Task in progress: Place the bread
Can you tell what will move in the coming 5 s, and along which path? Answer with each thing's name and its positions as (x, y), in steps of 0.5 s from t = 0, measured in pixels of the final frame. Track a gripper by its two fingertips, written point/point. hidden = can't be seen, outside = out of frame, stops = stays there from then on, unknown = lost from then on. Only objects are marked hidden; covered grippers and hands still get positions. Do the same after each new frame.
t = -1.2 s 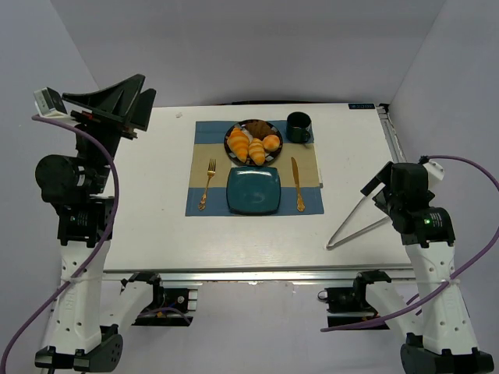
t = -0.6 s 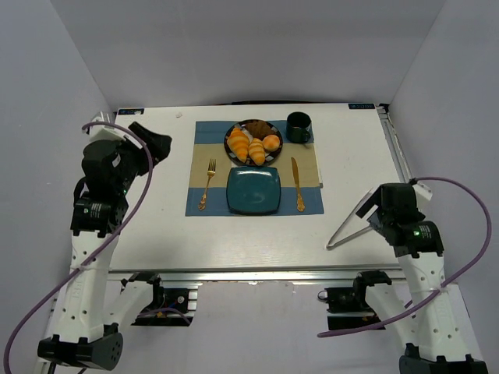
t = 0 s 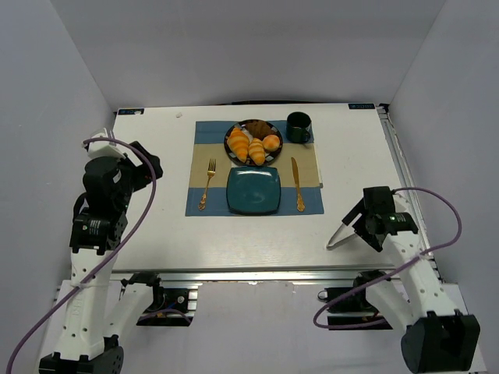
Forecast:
metal tongs: (359, 222) (359, 222) (359, 222) (363, 212) (359, 193) (341, 182) (309, 169) (282, 162) (269, 158) (265, 160) (266, 165)
robot's left gripper: (130, 169)/(156, 157) (131, 171)/(158, 159) (130, 173)/(157, 161) (128, 175)/(155, 164) (131, 178)/(157, 167) (130, 183)/(156, 171) (132, 181)/(157, 169) (139, 178)/(164, 166) stops
robot's right gripper: (349, 224)/(370, 241) (343, 219)/(363, 234) (342, 222)/(360, 237) (347, 225)/(358, 235) (357, 197)/(372, 206) (337, 184)/(351, 188) (314, 176)/(328, 176) (277, 167)/(289, 166) (268, 164)/(281, 163) (265, 167)/(278, 166) (267, 171)/(275, 170)

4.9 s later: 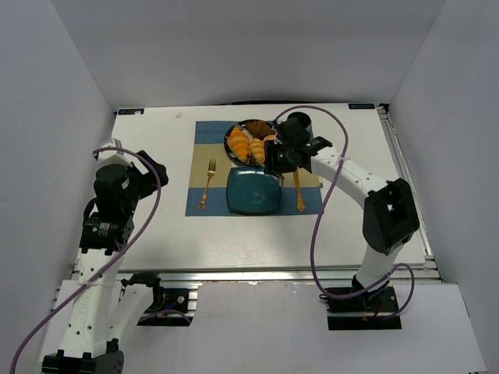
metal tongs: (266, 165) (269, 162) (273, 171) (272, 193) (271, 206) (299, 208) (352, 216) (369, 223) (354, 228) stops
small striped croissant: (257, 152) (257, 144) (253, 148) (254, 172) (254, 188) stops
robot's left gripper: (138, 178)/(163, 166) (138, 178)/(163, 166) (138, 179)/(163, 167) (137, 182)/(162, 170) (137, 183)/(162, 172) (137, 183)/(162, 172) (142, 183)/(167, 172) (145, 185)/(169, 175) (145, 186)/(168, 175) (139, 187)/(164, 176) (132, 190)/(157, 178)
robot's right gripper: (265, 171)/(276, 170) (267, 171)/(274, 170) (272, 177)/(279, 176) (274, 211)/(281, 209) (268, 212)/(281, 209) (276, 202)/(289, 201) (343, 219)/(352, 226) (357, 227)/(363, 235) (341, 228)/(354, 242) (341, 200)/(359, 218) (338, 199)/(359, 214)

